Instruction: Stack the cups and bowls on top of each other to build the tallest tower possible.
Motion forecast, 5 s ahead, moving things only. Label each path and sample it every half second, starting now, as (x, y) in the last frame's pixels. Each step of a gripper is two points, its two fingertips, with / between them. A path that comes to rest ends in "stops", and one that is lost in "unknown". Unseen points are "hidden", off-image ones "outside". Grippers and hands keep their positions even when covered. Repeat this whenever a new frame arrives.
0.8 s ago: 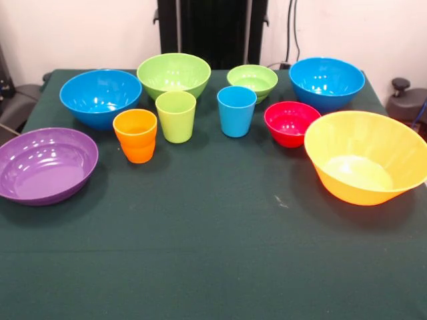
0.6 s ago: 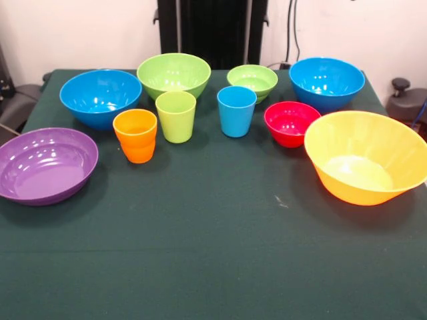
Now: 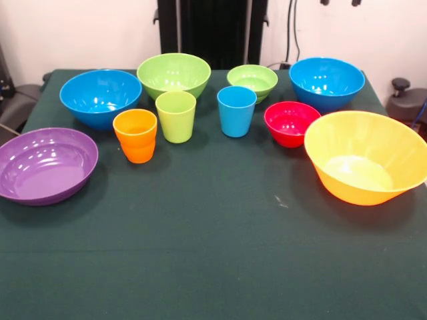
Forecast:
gripper: (355, 9)/(332, 8) (362, 24)/(340, 24) (349, 40)/(327, 39) (333, 59)/(312, 57) (312, 74)/(292, 71) (300, 90)/(280, 87) (298, 101)/(278, 97) (301, 107)/(283, 100) (305, 104)/(286, 96) (289, 106)/(272, 98) (285, 113)/(269, 104)

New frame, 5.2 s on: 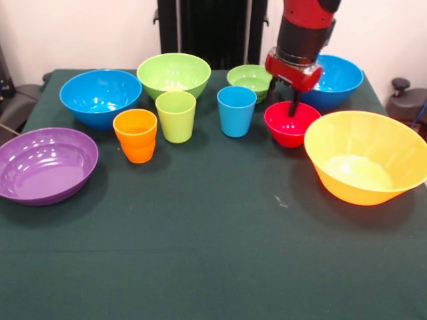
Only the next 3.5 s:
small red bowl: (292, 123) (298, 118) (302, 112) (304, 114) (305, 119) (298, 120) (306, 121) (306, 121)
gripper: (292, 117)/(276, 107) (293, 119)/(278, 110) (292, 121)/(276, 112) (297, 118)/(281, 109) (303, 109)/(286, 100) (302, 108)/(286, 99) (297, 109)/(281, 100) (288, 116)/(272, 107)

